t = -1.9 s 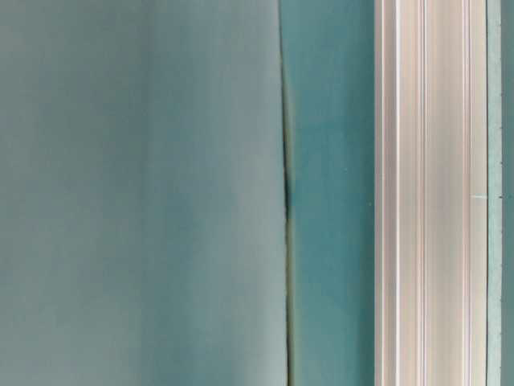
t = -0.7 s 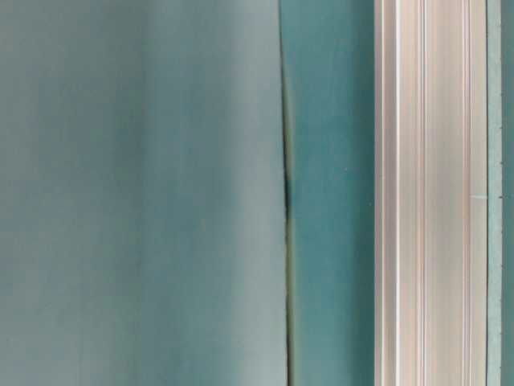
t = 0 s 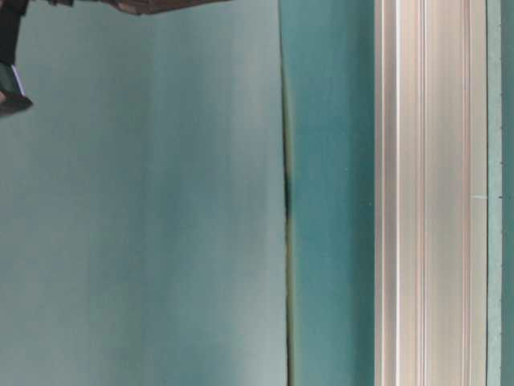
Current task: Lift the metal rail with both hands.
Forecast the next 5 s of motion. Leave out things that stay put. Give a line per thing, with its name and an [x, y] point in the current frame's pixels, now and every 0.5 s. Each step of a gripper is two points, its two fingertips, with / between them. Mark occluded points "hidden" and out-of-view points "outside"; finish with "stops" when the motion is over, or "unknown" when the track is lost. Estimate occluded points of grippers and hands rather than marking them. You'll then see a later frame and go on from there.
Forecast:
silver metal rail: [431, 195] [431, 195] [431, 195] [431, 195] [431, 195] [431, 195] [431, 195] [403, 197] [358, 199] [299, 200] [195, 199]
right gripper: outside outside outside outside outside [434, 0]/[426, 8] [433, 0]/[427, 5] [405, 0]/[401, 3] [361, 1]/[357, 4] [305, 1]/[301, 3] [206, 0]/[202, 2]

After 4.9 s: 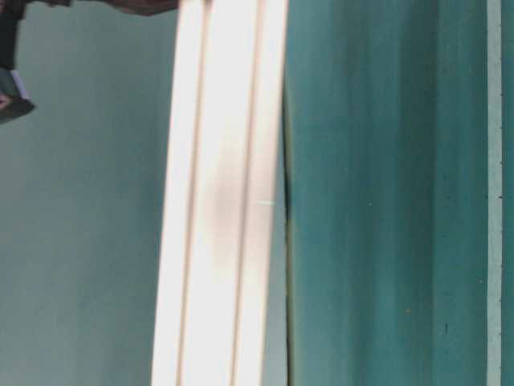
silver metal rail: [219, 199] [124, 199] [47, 198] [2, 198] hidden hidden hidden [55, 192] [177, 193] [270, 197] [353, 199]
left gripper: outside outside outside outside outside outside outside outside [180, 382]/[177, 378] [277, 383]/[273, 379] [364, 383]/[360, 380]
right gripper: [233, 0]/[229, 2] [127, 0]/[123, 2] outside outside outside outside outside outside outside outside [350, 5]/[346, 9]

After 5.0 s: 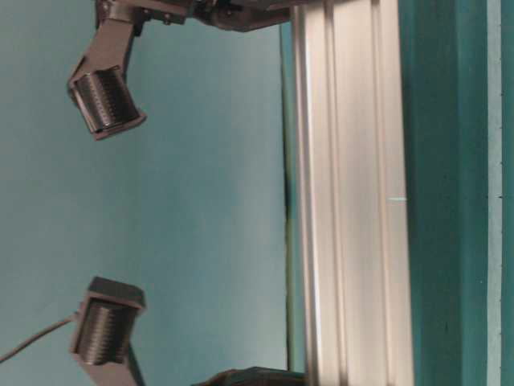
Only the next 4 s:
silver metal rail: [353, 199] [406, 201] [419, 197] [429, 193] stops
left gripper: [364, 383]/[360, 380] [413, 384]/[409, 381] [423, 382]/[419, 378] [431, 380]/[427, 376] [432, 380]/[428, 376] [432, 382]/[428, 378] [432, 384]/[428, 380] outside outside
right gripper: [350, 5]/[346, 9] [402, 6]/[398, 10] [418, 3]/[414, 6] [430, 0]/[425, 3] [432, 0]/[428, 3] [432, 0]/[428, 3] [432, 0]/[427, 5] [433, 0]/[423, 9] [369, 4]/[346, 19]

